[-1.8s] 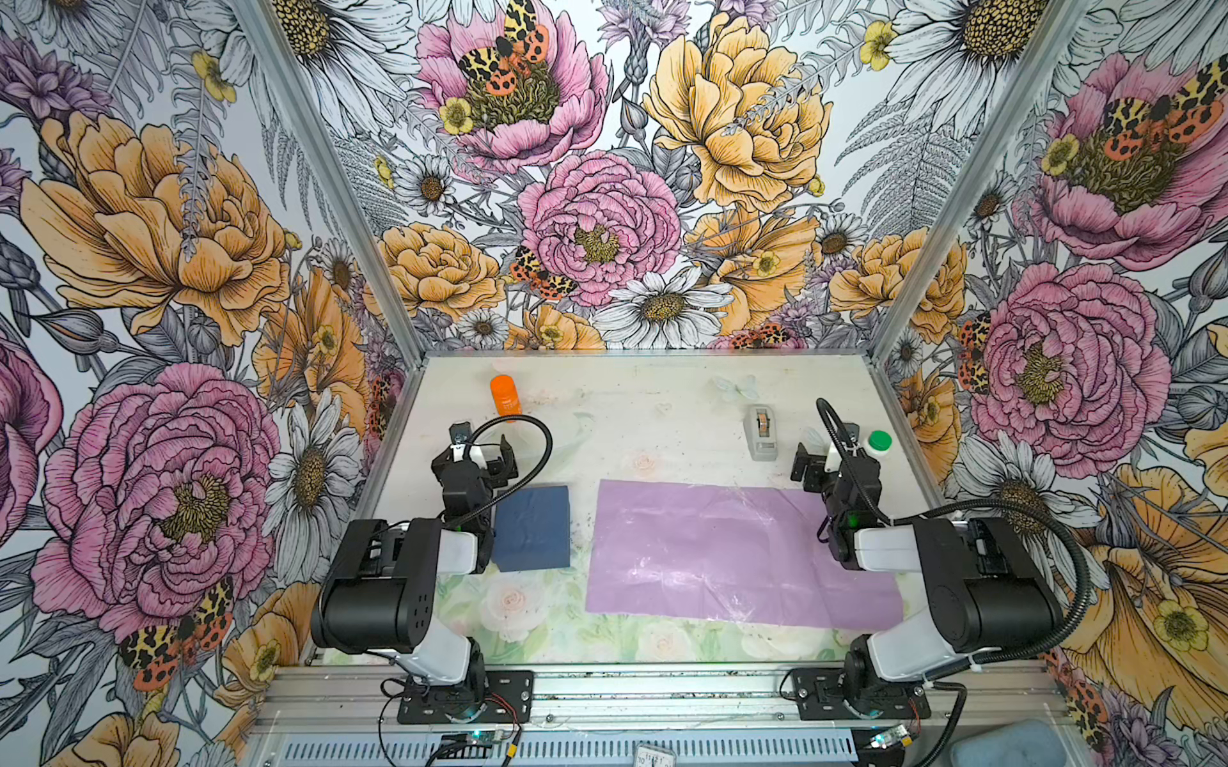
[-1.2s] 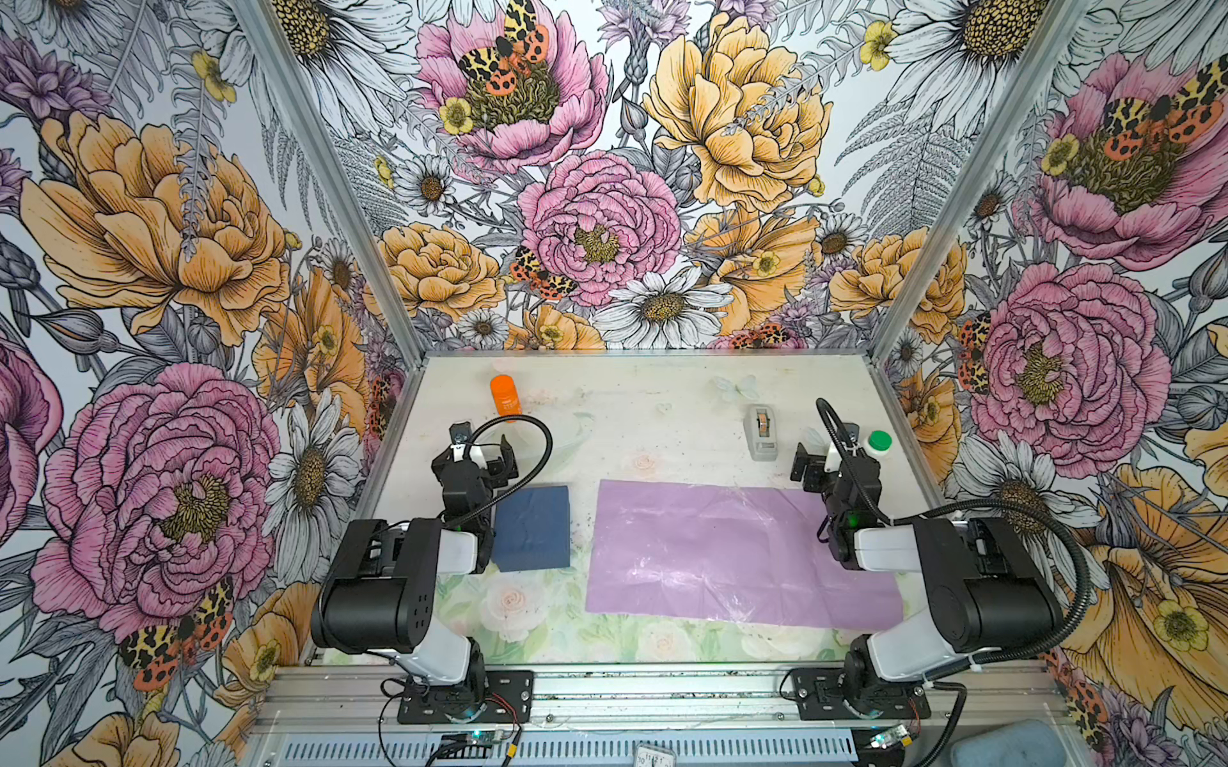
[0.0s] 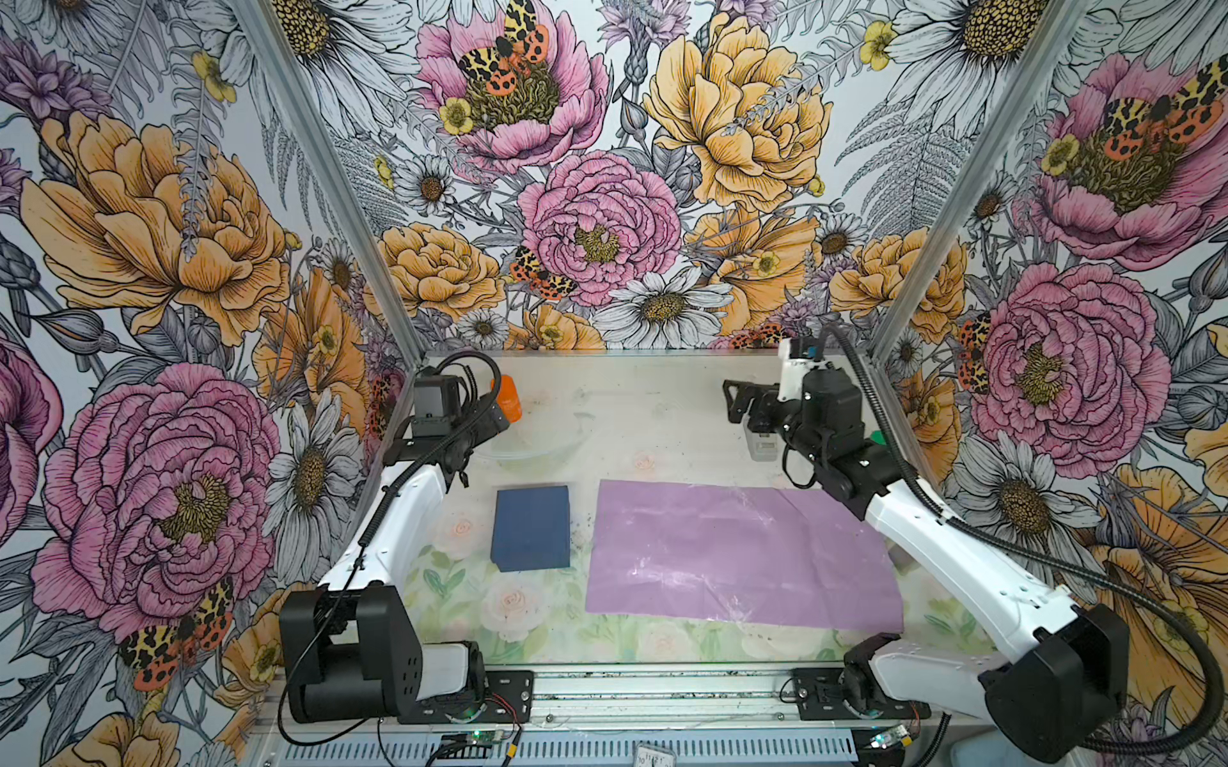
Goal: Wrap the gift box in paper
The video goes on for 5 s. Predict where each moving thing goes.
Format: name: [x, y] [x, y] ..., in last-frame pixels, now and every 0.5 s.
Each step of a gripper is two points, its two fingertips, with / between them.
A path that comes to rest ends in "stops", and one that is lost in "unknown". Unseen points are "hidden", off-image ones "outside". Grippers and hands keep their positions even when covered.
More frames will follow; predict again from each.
blue gift box: [531, 527] [531, 527] [531, 527] [541, 508] [541, 506] [541, 505] [541, 503] [550, 496] [601, 503] [661, 514] [699, 525]
robot's left gripper: [458, 430]/[498, 407] [480, 521]/[512, 491] [492, 540]/[516, 514] [505, 523]/[525, 499] [499, 530]/[521, 498] [508, 521]/[524, 497] [509, 516]/[524, 497] [519, 511]/[535, 492] [552, 499]/[570, 484] [628, 498]/[648, 488] [686, 509]/[707, 502]
robot's right gripper: [726, 383]/[773, 387] [575, 501]/[615, 501] [554, 520]/[583, 524] [549, 487]/[570, 493] [564, 472]/[592, 476] [553, 481]/[577, 481] [549, 485]/[566, 484] [556, 473]/[573, 473] [598, 481]/[615, 482] [675, 498]/[694, 501] [733, 528]/[752, 534]

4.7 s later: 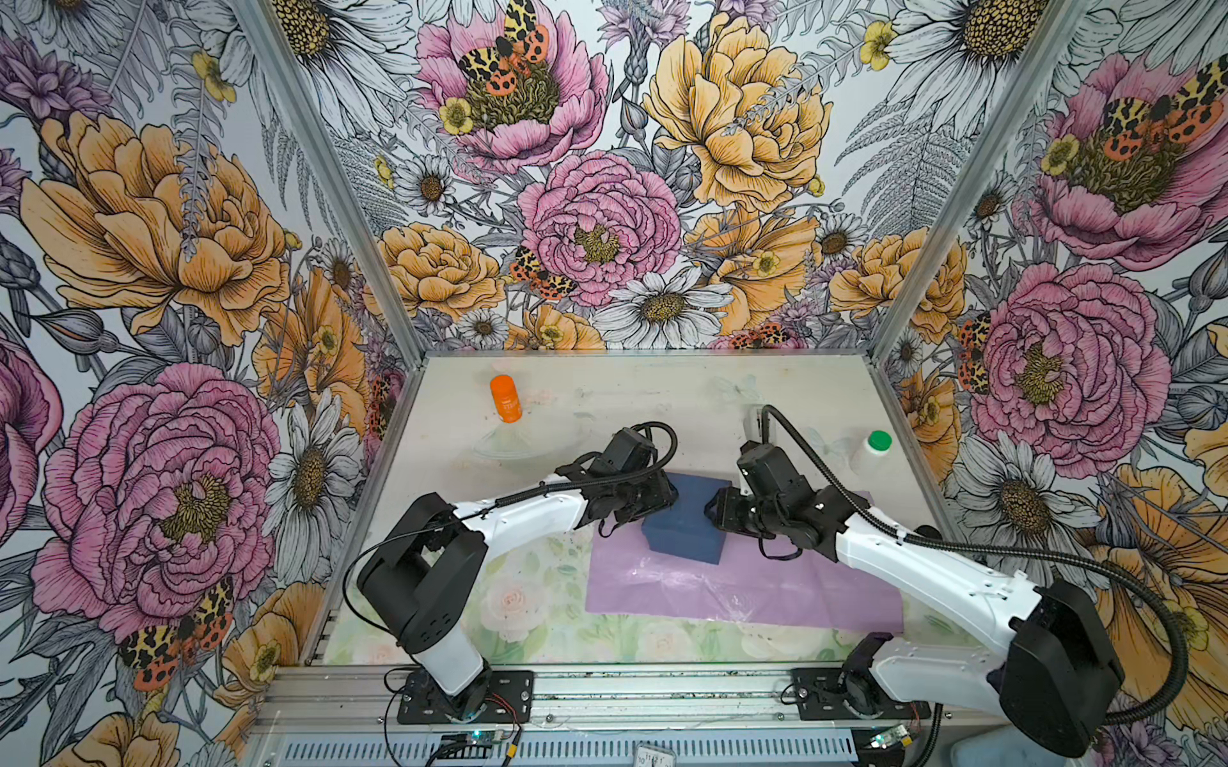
blue gift box: [685, 518] [708, 530] [731, 541] [744, 548] [744, 548] [744, 548] [744, 548] [744, 548] [744, 548] [734, 544] [710, 538]
purple wrapping paper: [741, 552] [741, 554] [742, 555] [743, 556] [743, 556] [743, 556] [743, 556] [743, 556] [743, 556] [733, 553] [711, 547]
robot's left gripper: [657, 503]/[678, 494] [698, 517]/[720, 511] [712, 528]/[739, 520] [700, 529]/[731, 518] [619, 546]/[648, 527] [584, 573]/[612, 551] [608, 564]/[633, 544] [602, 556]/[627, 537] [598, 544]/[624, 525] [594, 534]/[620, 515] [573, 516]/[598, 497]
robot's right gripper: [704, 510]/[722, 514] [746, 538]/[765, 545] [752, 537]/[782, 551] [752, 538]/[787, 553] [756, 525]/[791, 542] [752, 538]/[787, 554] [752, 543]/[787, 559] [823, 507]/[860, 534] [799, 507]/[831, 533] [754, 543]/[779, 558] [729, 536]/[747, 546]

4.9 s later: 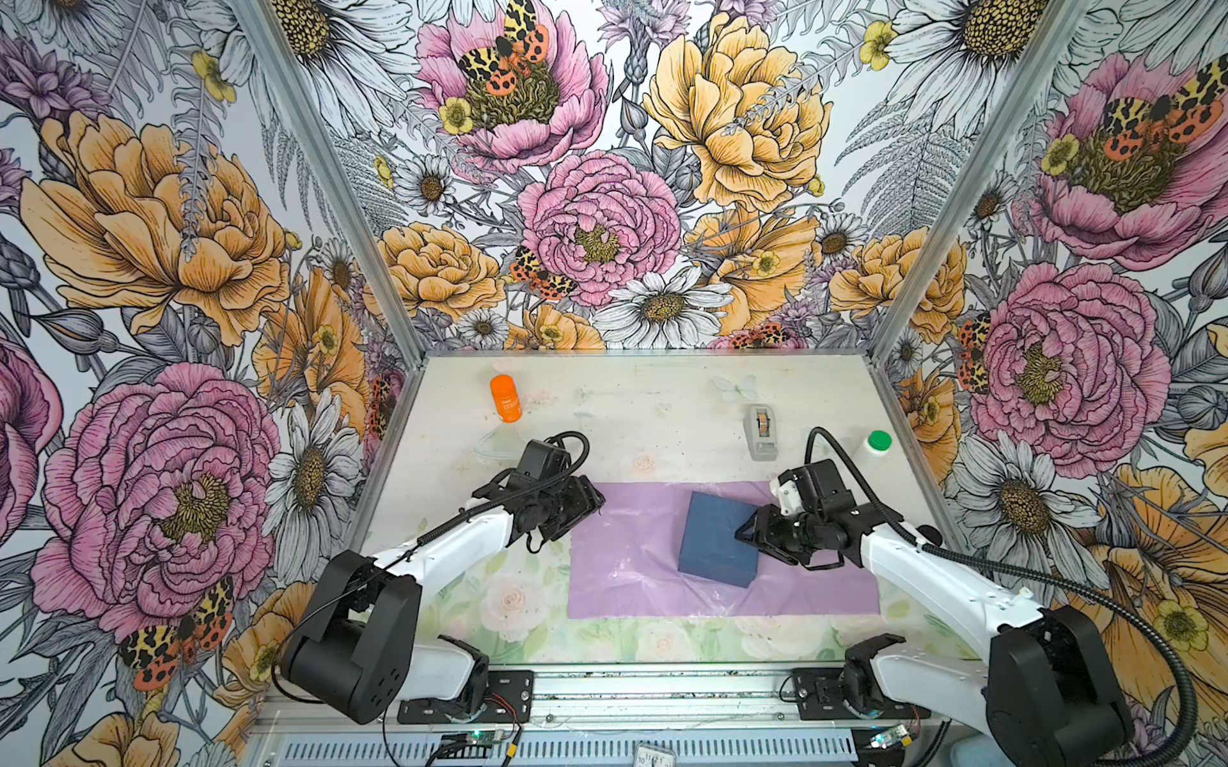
blue gift box: [719, 539] [673, 533] [610, 512] stops
purple wrapping paper: [719, 548] [675, 543] [614, 520] stops
robot's left gripper: [577, 519]/[603, 500] [560, 510]/[585, 490] [545, 499]/[568, 479] [548, 506]/[572, 485] [561, 514]/[586, 495] [572, 518]/[597, 500] [580, 523]/[604, 505] [549, 513]/[562, 500] [539, 539]/[549, 530] stops
robot's right gripper: [737, 537]/[755, 547] [693, 531]/[711, 541] [629, 505]/[650, 517] [692, 512]/[708, 522] [704, 548]/[716, 555] [703, 547]/[715, 554] [702, 547]/[715, 554] [684, 517]/[717, 532] [645, 503]/[672, 511] [645, 495]/[668, 500] [579, 500]/[624, 489]

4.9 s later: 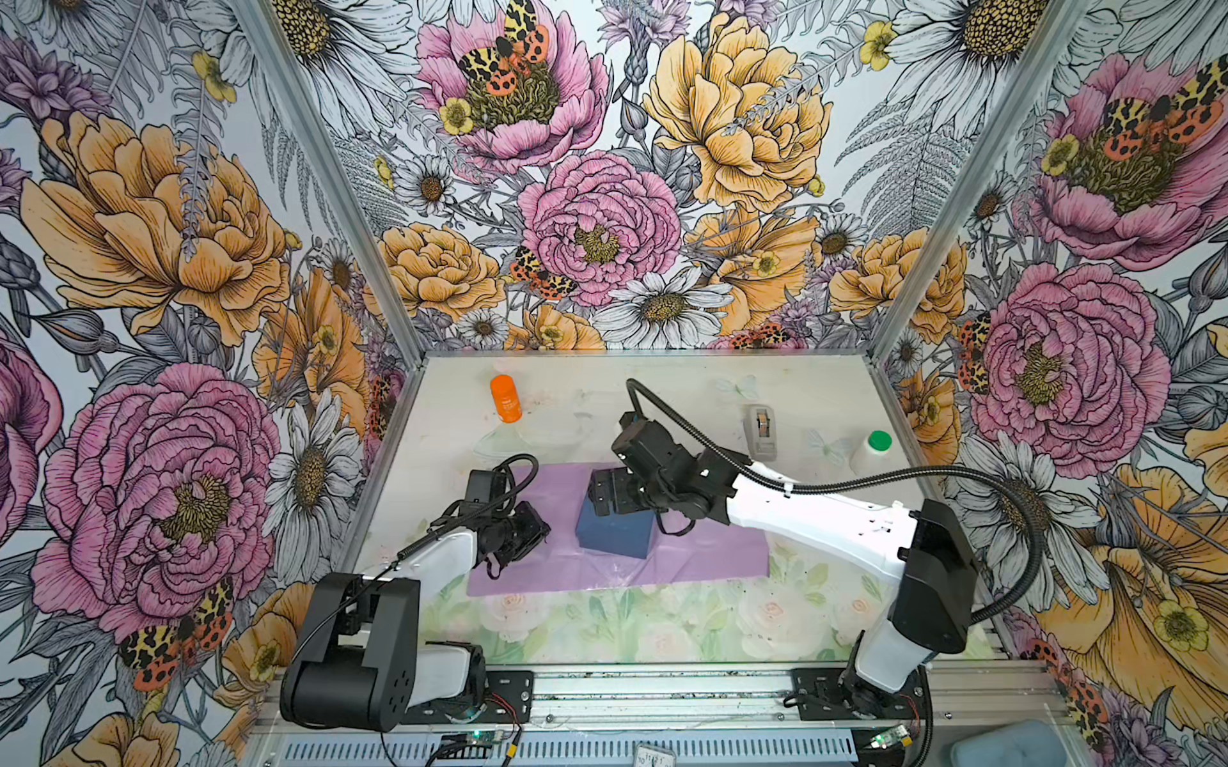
robot's right gripper: [592, 490]/[641, 483] [562, 521]/[587, 514] [542, 526]/[564, 521] [546, 526]/[568, 521] [555, 527]/[583, 521] [651, 478]/[684, 483] [637, 497]/[663, 502] [626, 485]/[649, 489] [630, 489]/[657, 497] [630, 510]/[652, 517] [628, 514]/[651, 522]

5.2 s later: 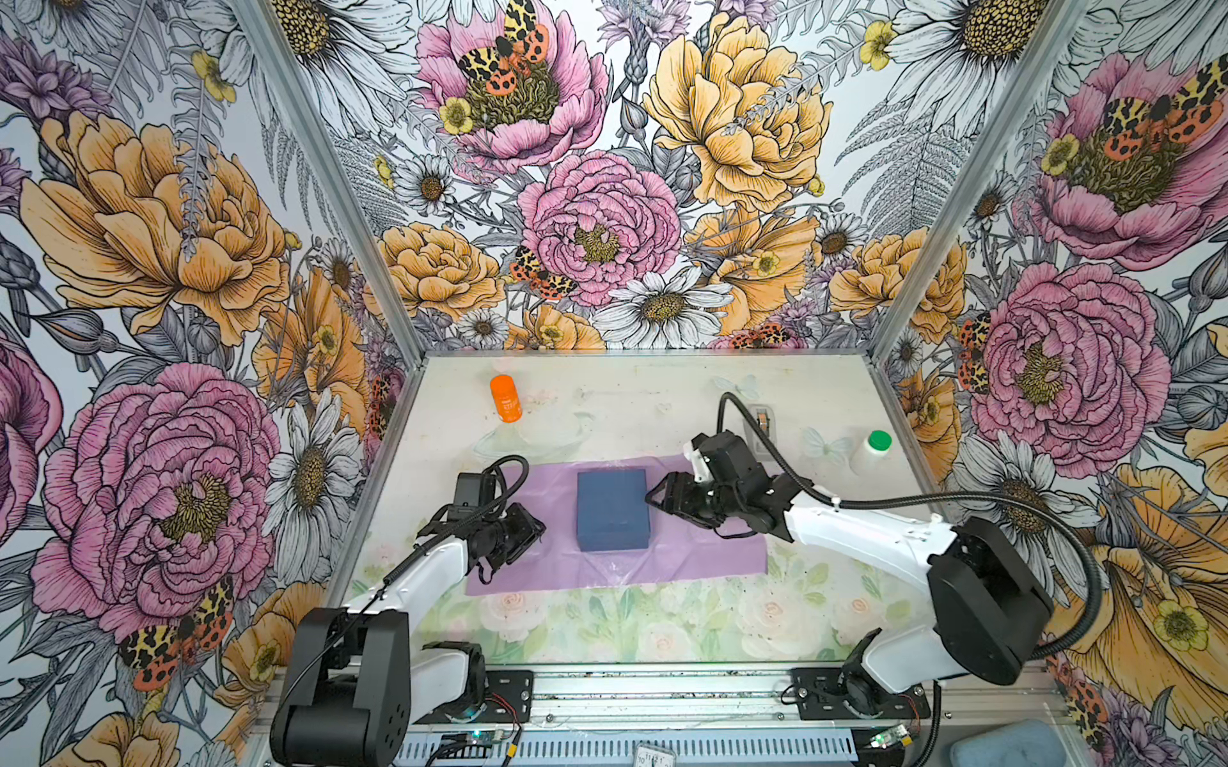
purple wrapping paper: [616, 520] [616, 520] [616, 520] [615, 519] [614, 518] [614, 518] [614, 518] [612, 517] [610, 516] [591, 515] [575, 516]
robot's left gripper: [531, 540]/[544, 528] [591, 483]/[607, 476] [602, 499]/[617, 493] [597, 499]/[613, 493] [592, 494]/[607, 488] [581, 491]/[597, 484] [568, 492]/[583, 485] [567, 488]/[582, 481] [569, 476]/[586, 468] [600, 468]/[619, 459] [616, 467]/[633, 456]
robot's right gripper: [648, 497]/[672, 508] [762, 520]/[786, 545] [751, 559]/[775, 587] [733, 522]/[751, 546] [733, 518]/[747, 534] [742, 531]/[750, 540] [749, 535]/[752, 538] [753, 536]/[755, 538] [728, 511]/[728, 511] [668, 512]/[669, 512] [638, 522]/[639, 522]

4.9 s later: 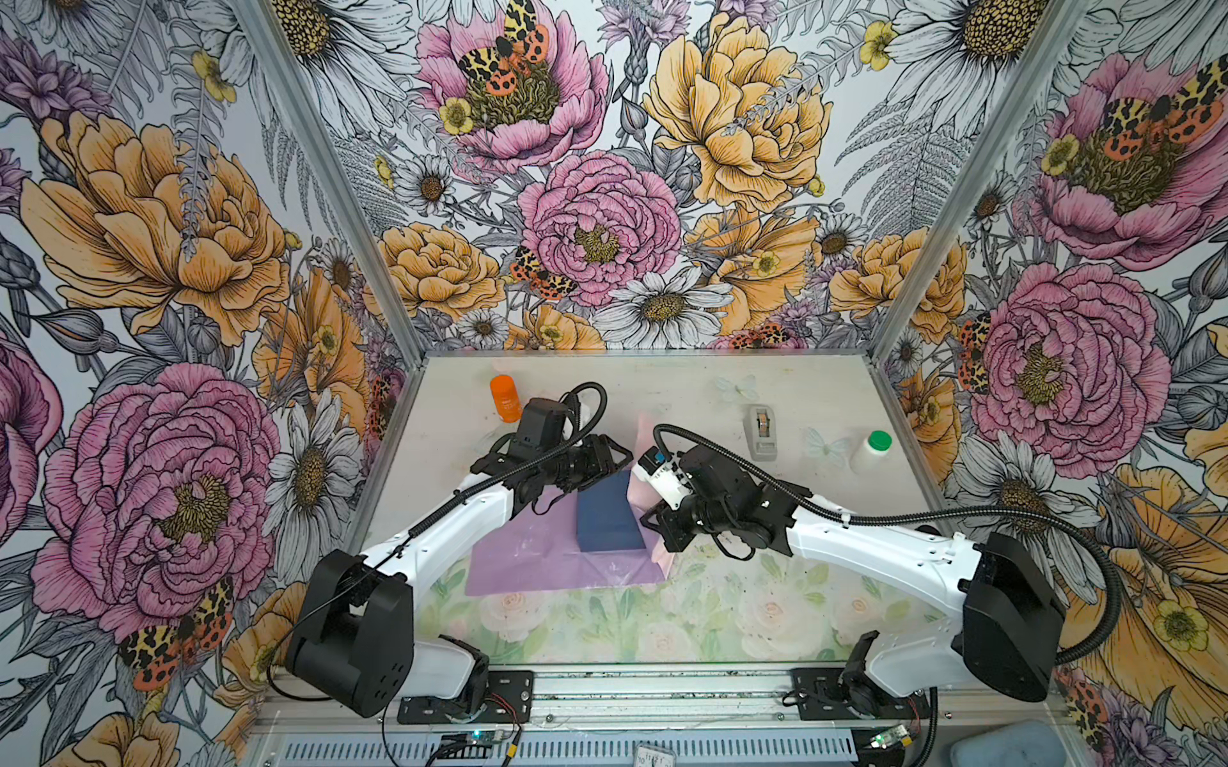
purple wrapping paper: [576, 516] [570, 518] [597, 520] [611, 520] [616, 520] [616, 519] [614, 518] [614, 518] [614, 518] [608, 517] [595, 516]
robot's left gripper: [614, 467]/[632, 457] [622, 466]/[627, 463] [599, 473]/[599, 472] [595, 477]/[601, 474] [595, 478]/[603, 474] [594, 477]/[602, 473] [589, 472]/[597, 468] [589, 472]/[597, 467] [588, 470]/[597, 466] [585, 470]/[599, 464] [610, 466]/[629, 455]
robot's right gripper: [642, 521]/[643, 521] [629, 528]/[630, 528] [645, 491]/[666, 481] [700, 500]/[727, 502] [754, 555]/[779, 575] [729, 545]/[749, 566] [733, 511]/[748, 528] [745, 515]/[755, 525] [747, 517]/[751, 521] [733, 514]/[734, 514] [661, 509]/[662, 509]

